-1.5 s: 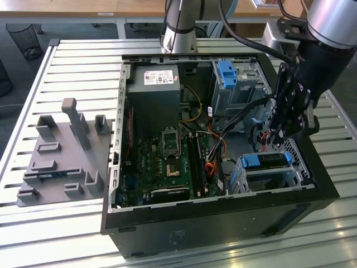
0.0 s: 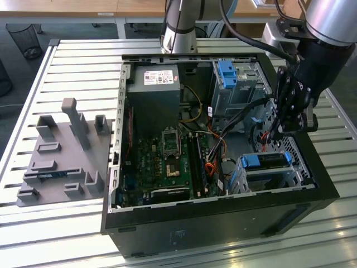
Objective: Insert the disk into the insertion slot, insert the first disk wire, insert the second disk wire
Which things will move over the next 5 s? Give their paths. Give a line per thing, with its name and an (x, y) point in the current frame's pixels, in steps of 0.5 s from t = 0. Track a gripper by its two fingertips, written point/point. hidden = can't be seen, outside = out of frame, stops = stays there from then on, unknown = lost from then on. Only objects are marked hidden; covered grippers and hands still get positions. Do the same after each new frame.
black power connector with red wires: (269, 137) (269, 137) (270, 138) (270, 139) (271, 141) (271, 143) (272, 146) (272, 147) stops
black robot gripper: (274, 139)/(272, 135) (274, 140)/(272, 135) (275, 140)/(273, 136) (276, 142)/(274, 138) (276, 145)/(274, 141) (276, 148)/(273, 144) (276, 151)/(274, 147) (276, 153)/(274, 148) stops

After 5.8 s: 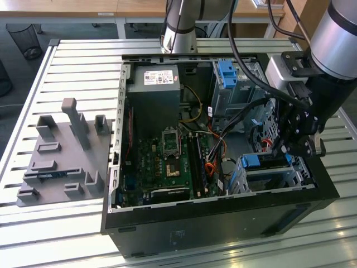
black robot gripper: (276, 157)/(274, 152) (276, 157)/(274, 153) (275, 158)/(273, 153) (275, 158)/(273, 154) (275, 158)/(272, 154) (275, 158)/(273, 153) (276, 158)/(273, 151) (277, 157)/(274, 150) (277, 156)/(274, 148) (277, 154)/(274, 145) (277, 153)/(275, 144)

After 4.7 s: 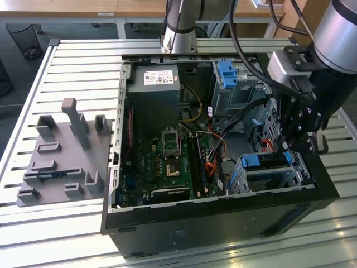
black robot gripper: (277, 153)/(274, 145) (278, 153)/(275, 144) (277, 152)/(274, 144) (276, 152)/(273, 144) (272, 151)/(270, 143) (269, 150)/(267, 141) (266, 148)/(264, 140) (264, 146)/(261, 138) (262, 143)/(260, 134) (262, 137)/(260, 128) (261, 132)/(259, 124)

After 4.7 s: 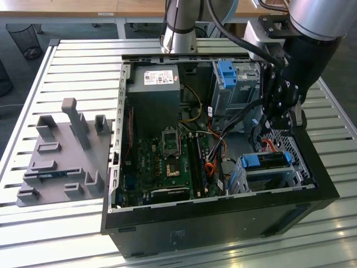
black robot gripper: (262, 134)/(259, 126) (261, 131)/(259, 123) (260, 128)/(258, 119) (260, 129)/(257, 121) (259, 131)/(257, 122) (258, 132)/(256, 123) (258, 132)/(256, 125) (258, 133)/(256, 127) (257, 134)/(256, 129) (257, 135)/(256, 131) (258, 136)/(256, 132)

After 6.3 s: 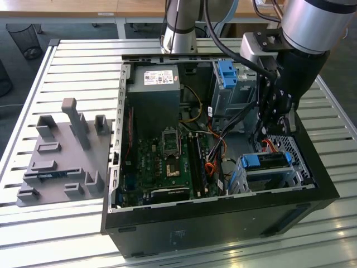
dark disk data cable connector: (257, 137) (257, 138) (257, 140) (258, 143) (259, 146) (260, 147) (261, 150) (261, 152) stops
black robot gripper: (259, 140)/(257, 136) (259, 141)/(257, 138) (259, 143)/(258, 140) (261, 147)/(259, 143) (261, 150)/(260, 146) (262, 151)/(260, 147) (263, 154)/(262, 150) (263, 156)/(262, 153) stops

